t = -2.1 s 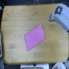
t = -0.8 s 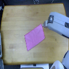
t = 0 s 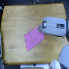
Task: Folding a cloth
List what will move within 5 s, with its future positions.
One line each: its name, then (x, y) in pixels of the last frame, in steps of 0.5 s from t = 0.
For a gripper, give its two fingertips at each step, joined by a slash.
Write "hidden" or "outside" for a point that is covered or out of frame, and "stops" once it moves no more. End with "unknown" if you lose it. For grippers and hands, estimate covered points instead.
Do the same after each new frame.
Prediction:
pink cloth: (34, 37) (34, 37) (34, 37) (34, 37) (35, 37) (35, 37) (35, 37) (35, 37) (33, 38) (30, 42) (28, 43)
robot gripper: (39, 31)/(45, 31) (39, 32)/(45, 32) (39, 33)/(45, 33) (40, 33)/(45, 34) (40, 34)/(44, 34) (41, 34)/(44, 34) (42, 34)/(43, 34) (41, 33)/(42, 33) (38, 34)/(39, 34) (32, 39)/(33, 39) (27, 44)/(28, 44)

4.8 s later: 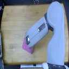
pink cloth: (28, 44) (27, 43) (27, 42) (26, 42) (26, 42) (26, 42) (26, 42) (26, 42) stops
robot gripper: (28, 44)/(29, 44) (26, 43)/(26, 43) (23, 43)/(24, 43) (23, 42)/(24, 42) (23, 41)/(25, 42) (22, 40)/(27, 40) (21, 38)/(27, 39) (21, 36)/(27, 37) (21, 33)/(27, 34) (23, 26)/(30, 26) (27, 20)/(34, 20)

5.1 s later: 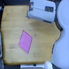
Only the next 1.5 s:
robot gripper: (29, 18)/(35, 19) (37, 14)/(43, 15) (42, 13)/(49, 14) (46, 13)/(53, 14)

